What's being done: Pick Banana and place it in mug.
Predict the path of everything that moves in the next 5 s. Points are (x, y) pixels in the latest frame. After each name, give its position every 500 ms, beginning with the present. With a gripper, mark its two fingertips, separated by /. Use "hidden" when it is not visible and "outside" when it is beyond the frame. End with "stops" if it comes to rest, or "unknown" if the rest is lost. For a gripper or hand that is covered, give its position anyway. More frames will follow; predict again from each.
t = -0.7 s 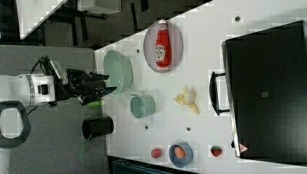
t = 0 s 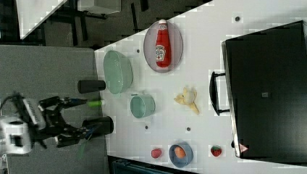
peeled toy banana: (188, 99) (188, 99) (188, 99) (188, 99) (188, 96) (176, 95) (154, 95) (131, 96) (115, 104) (111, 114) (126, 109)
robot gripper: (88, 101)/(101, 124) (145, 98)/(155, 116) (166, 94)/(176, 110) (179, 92)/(189, 107) (182, 93)/(191, 104) (171, 95)/(179, 103) (147, 95)/(155, 104) (125, 98)/(132, 106) (110, 105)/(118, 112) (107, 113)/(114, 120) (122, 108)/(127, 117)

